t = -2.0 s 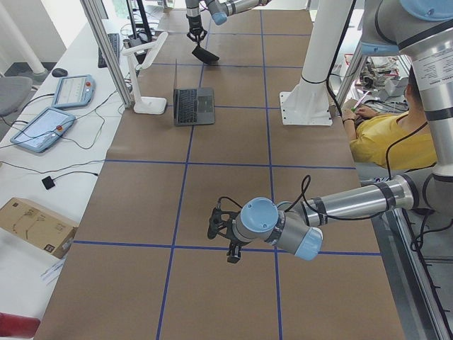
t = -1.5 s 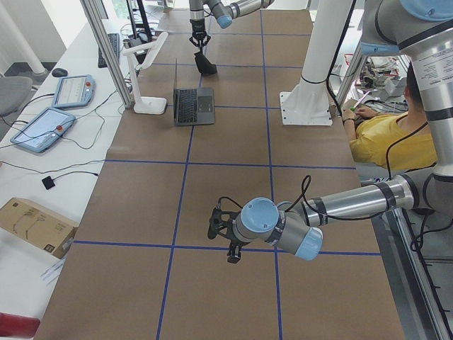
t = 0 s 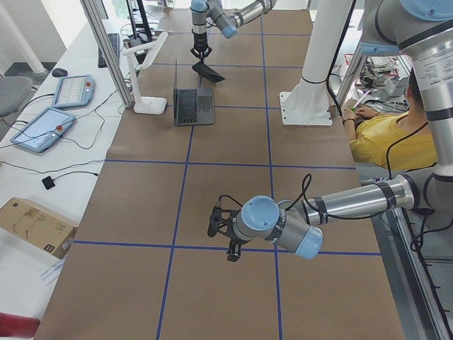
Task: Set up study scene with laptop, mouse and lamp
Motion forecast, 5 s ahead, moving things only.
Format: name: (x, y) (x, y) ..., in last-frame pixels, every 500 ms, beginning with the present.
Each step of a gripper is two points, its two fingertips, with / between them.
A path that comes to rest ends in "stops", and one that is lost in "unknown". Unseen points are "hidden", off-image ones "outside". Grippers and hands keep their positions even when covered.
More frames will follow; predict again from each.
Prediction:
robot's left gripper: (230, 252)/(235, 227) (229, 252)/(234, 227) (229, 253)/(234, 227) (230, 254)/(235, 229) (230, 254)/(235, 229) (226, 253)/(232, 228) (224, 254)/(229, 229) (225, 256)/(232, 232) (234, 258)/(243, 234) (251, 264)/(258, 239) (277, 275)/(281, 249)
robot's right gripper: (204, 65)/(204, 65) (196, 68)/(196, 68) (193, 72)/(193, 72) (194, 75)/(194, 75) (190, 74)/(201, 73) (192, 72)/(203, 68) (193, 61)/(198, 55) (197, 36)/(199, 30) (209, 17)/(208, 11) (222, 8)/(220, 1) (225, 9)/(223, 2)

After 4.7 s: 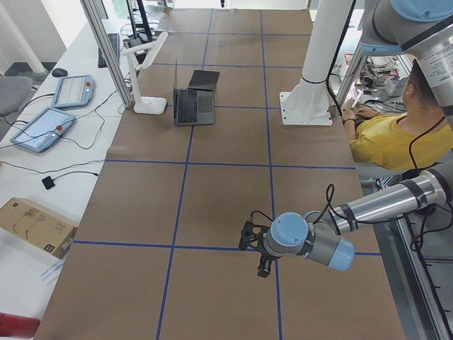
robot's left gripper: (265, 270)/(270, 246) (275, 265)/(279, 241) (279, 246)/(282, 225) (290, 245)/(290, 224) (299, 243)/(300, 223) (306, 245)/(308, 225) (309, 246)/(311, 226) (308, 247)/(309, 226) (308, 244)/(308, 225) (310, 245)/(310, 226) (311, 243)/(311, 230)

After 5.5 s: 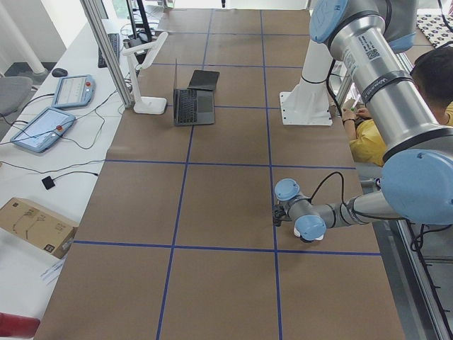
white computer mouse: (309, 233) hidden hidden hidden (253, 121) (244, 107) (230, 86) (222, 79) (214, 71) (209, 69) (209, 77)
robot's left gripper: (311, 239)/(312, 226) (311, 218)/(311, 206) (306, 199)/(305, 186) (287, 175)/(286, 164) (264, 143)/(263, 133) (245, 111)/(244, 102) (230, 90)/(229, 83) (218, 79)/(217, 72) (213, 74)/(212, 67) (211, 77)/(210, 70) (214, 78)/(212, 70)

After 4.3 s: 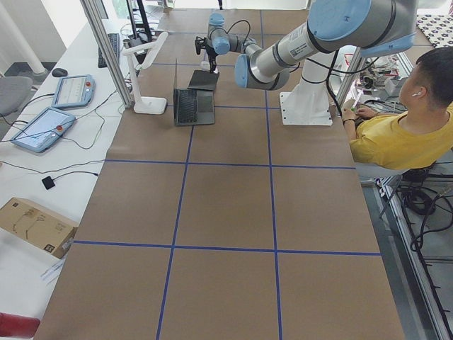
white computer mouse: (210, 67) (209, 74) (209, 79) stops
robot's left gripper: (211, 76)/(210, 69) (213, 77)/(212, 70) (214, 77)/(213, 69) (216, 75)/(214, 65) (219, 74)/(218, 63) (217, 88)/(219, 77) (211, 118)/(217, 106) (199, 168)/(209, 152) (198, 241)/(211, 219) (213, 275)/(223, 248) (208, 263)/(213, 235)

